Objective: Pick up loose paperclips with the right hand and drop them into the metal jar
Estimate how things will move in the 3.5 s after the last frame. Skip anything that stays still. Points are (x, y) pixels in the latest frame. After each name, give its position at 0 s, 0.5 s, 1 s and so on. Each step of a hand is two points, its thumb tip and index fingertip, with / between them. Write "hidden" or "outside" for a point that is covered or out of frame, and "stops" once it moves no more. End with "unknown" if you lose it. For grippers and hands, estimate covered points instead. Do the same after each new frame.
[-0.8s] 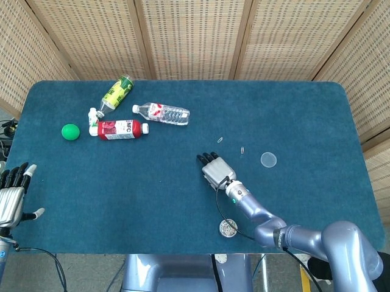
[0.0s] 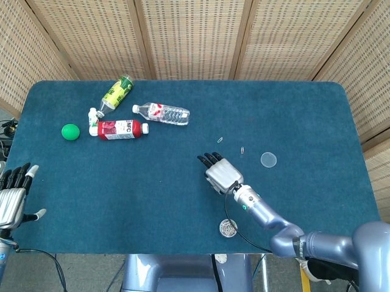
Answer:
right robot hand: (207, 177)/(205, 174) (221, 210)/(219, 207) (219, 222)/(218, 220) (216, 224)/(214, 221) (219, 224)/(217, 221) (232, 218)/(222, 205) (272, 206)/(257, 173) (305, 201)/(302, 161)

